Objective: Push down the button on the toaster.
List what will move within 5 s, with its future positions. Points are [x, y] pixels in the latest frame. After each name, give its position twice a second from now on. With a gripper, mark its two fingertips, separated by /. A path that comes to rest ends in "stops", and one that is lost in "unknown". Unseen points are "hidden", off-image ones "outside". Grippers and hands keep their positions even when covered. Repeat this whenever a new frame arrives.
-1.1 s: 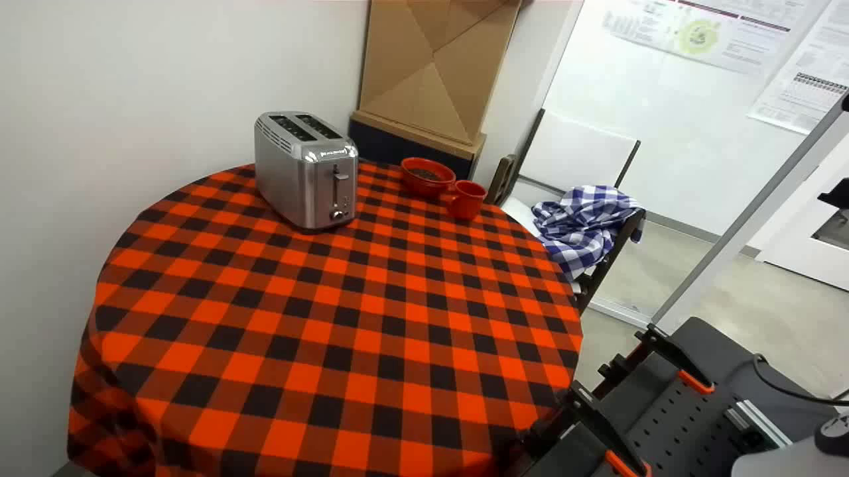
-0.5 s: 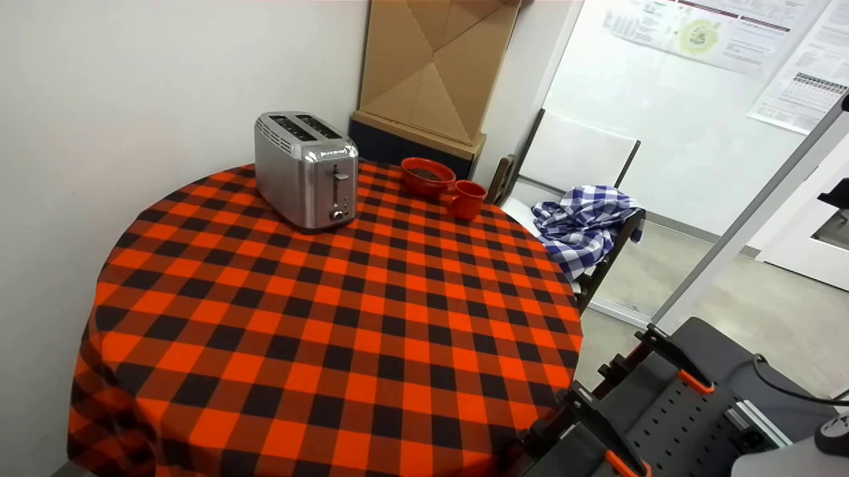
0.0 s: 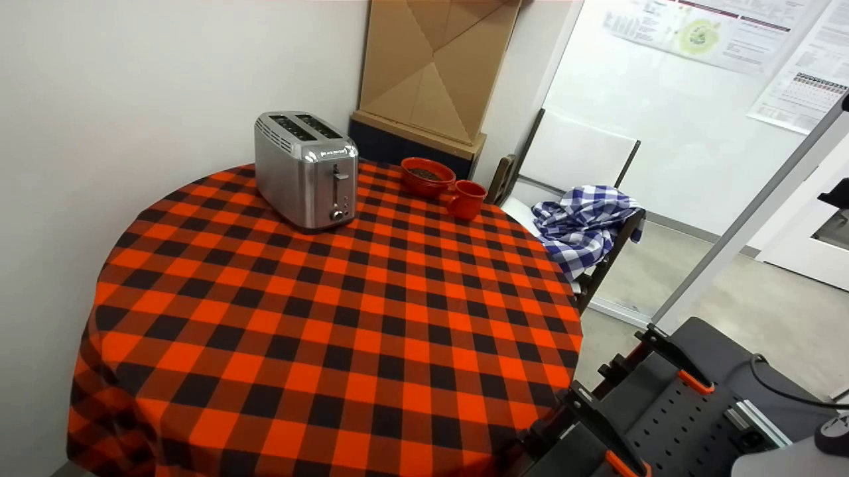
gripper: outside outside outside [395, 5]/[353, 8] [377, 46]/[367, 47] [351, 71]/[351, 71] [330, 99]/[329, 100] [328, 131]/[328, 131] [335, 160]/[335, 160] [340, 175]/[340, 175] [333, 185]/[333, 185]

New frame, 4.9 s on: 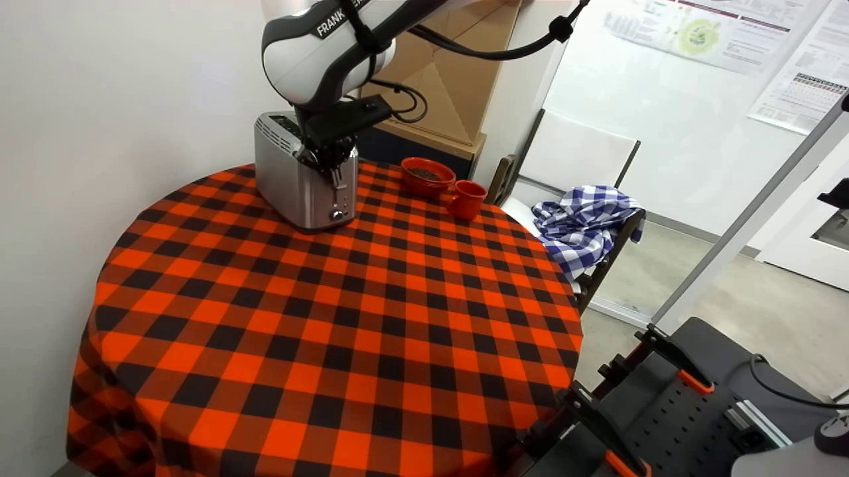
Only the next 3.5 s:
gripper: [333, 182]/[333, 182] [340, 197]/[340, 198] [343, 200]/[343, 200] [335, 195]/[334, 195] [360, 131]/[357, 131] [378, 59]/[348, 61] [426, 28]/[364, 27] [485, 31]/[420, 36]

